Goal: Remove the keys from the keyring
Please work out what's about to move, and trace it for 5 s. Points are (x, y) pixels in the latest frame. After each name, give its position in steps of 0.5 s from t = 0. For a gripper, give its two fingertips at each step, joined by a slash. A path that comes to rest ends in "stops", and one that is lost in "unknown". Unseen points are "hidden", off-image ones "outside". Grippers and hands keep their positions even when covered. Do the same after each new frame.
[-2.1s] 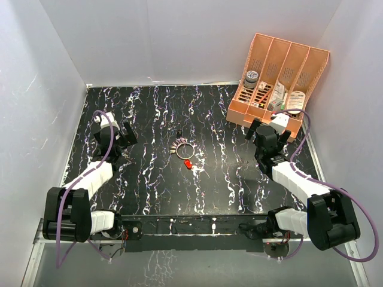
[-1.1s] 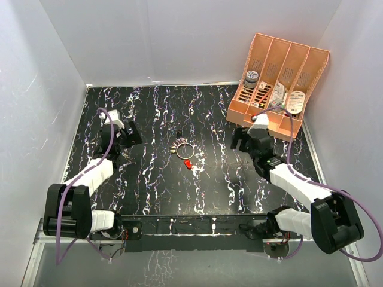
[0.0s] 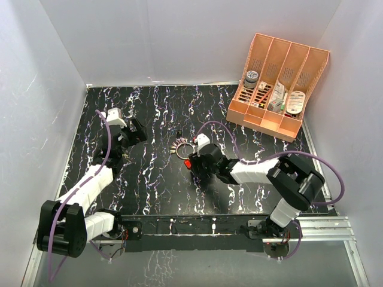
metal keyring with clips and black key: (183, 148) (183, 148) (182, 147) (190, 143) (195, 141) (191, 144) (191, 150) (188, 144) (190, 149) (188, 147) (185, 144)
red key tag: (188, 164) (188, 163) (191, 166) (195, 154) (199, 144) (198, 146) (196, 148) stops
robot's left gripper: (127, 132)/(146, 127) (126, 133)/(145, 127) (126, 133)/(145, 128) (134, 130)/(140, 129) (151, 119)/(157, 121) (173, 126)/(176, 129) (176, 130)/(180, 135) (181, 133)/(186, 140) (175, 131)/(184, 140) (175, 131)/(183, 141) (180, 134)/(188, 145)
robot's right gripper: (191, 168)/(200, 163) (188, 166)/(195, 162) (190, 161)/(191, 161) (197, 148)/(198, 147) (197, 137)/(198, 136) (195, 141)/(196, 140) (194, 142)/(195, 141) (192, 139)/(193, 138) stops

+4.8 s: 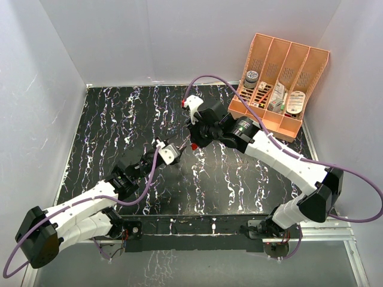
robot's left gripper: (179, 134)/(187, 145) (181, 131)/(188, 141) (181, 129)/(188, 139) (176, 131)/(184, 140) (179, 134)/(186, 144) (181, 133)/(187, 141) (182, 133)/(187, 141) (183, 135)/(187, 140) (183, 136)/(186, 140) (184, 136)/(187, 140) (186, 138)/(187, 140)

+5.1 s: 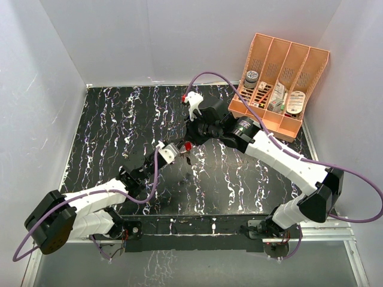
red key tag: (188, 146) (185, 143) (183, 139) (184, 141) (185, 144) (185, 144) (185, 145) (186, 144) stops
robot's left gripper: (186, 138)/(187, 139) (182, 136)/(183, 138) (180, 133)/(181, 134) (182, 134)/(184, 135) (183, 136)/(184, 138) (184, 137)/(185, 138) (184, 137)/(185, 139) (183, 137)/(184, 139) (184, 137)/(185, 139) stops
robot's right gripper: (184, 138)/(185, 137) (183, 135)/(189, 130) (191, 148)/(196, 142) (186, 149)/(190, 143) (186, 147)/(188, 142) (185, 149)/(188, 144) (182, 149)/(184, 145) (184, 148)/(188, 141) (184, 149)/(188, 141) (181, 148)/(186, 140) (181, 147)/(183, 143)

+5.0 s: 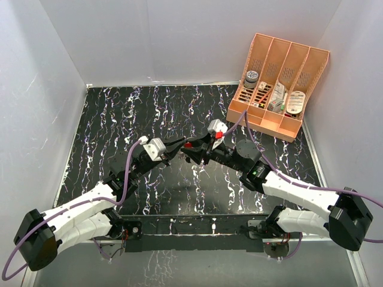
red key tag: (188, 145) (186, 143) (189, 139) (189, 133) (193, 134) stops
robot's left gripper: (186, 138)/(187, 139) (184, 136)/(185, 137) (184, 135)/(185, 136) (179, 134)/(180, 136) (182, 139)/(183, 141) (188, 138)/(189, 140) (190, 134)/(192, 136) stops
robot's right gripper: (181, 148)/(184, 142) (181, 146)/(182, 144) (185, 142)/(186, 140) (186, 135)/(187, 134) (191, 137)/(192, 136) stops

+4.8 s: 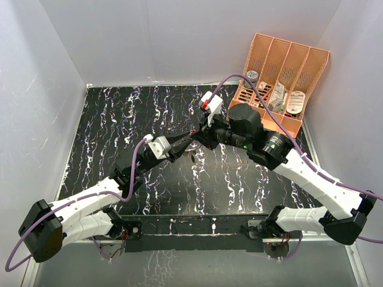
metal keyring with clips and black key: (191, 147) (190, 147) (191, 148) (191, 149) (190, 149) (189, 148) (187, 149) (186, 152) (187, 157) (183, 150) (176, 138)
robot's left gripper: (190, 132)/(194, 138) (191, 134)/(194, 138) (191, 135)/(193, 137) (191, 135)/(193, 137) (188, 134)/(189, 136) (188, 132)/(189, 134) (189, 136)/(190, 138) (189, 141)/(190, 143) (192, 149)/(193, 151) (188, 137)/(189, 139) (173, 121)/(175, 122)
robot's right gripper: (191, 135)/(192, 134) (190, 136)/(191, 135) (190, 137)/(191, 135) (190, 137)/(191, 136) (192, 136)/(193, 134) (194, 133)/(195, 132) (194, 134)/(195, 133) (192, 137)/(193, 136) (190, 134)/(191, 133) (197, 133)/(199, 132) (206, 146)/(207, 146)

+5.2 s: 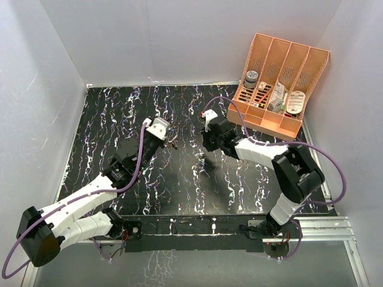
metal keyring with clips and black key: (173, 135) (172, 135) (172, 130) (174, 129) (175, 129) (175, 129) (173, 125) hidden (199, 144) stops
robot's left gripper: (169, 119)/(171, 120) (168, 118)/(170, 119) (167, 113)/(169, 114) (171, 112)/(173, 113) (169, 112)/(171, 114) (171, 113)/(173, 115) (165, 110)/(167, 111) (157, 107)/(165, 110) (166, 117)/(176, 123) (179, 127)/(189, 137) (182, 124)/(194, 136)
robot's right gripper: (203, 144)/(205, 143) (198, 144)/(208, 140) (195, 150)/(205, 141) (179, 156)/(187, 144) (174, 148)/(183, 135) (175, 140)/(178, 136) (182, 138)/(183, 137) (194, 126)/(196, 125) (203, 132)/(204, 131) (202, 129)/(203, 128) (200, 129)/(202, 128)

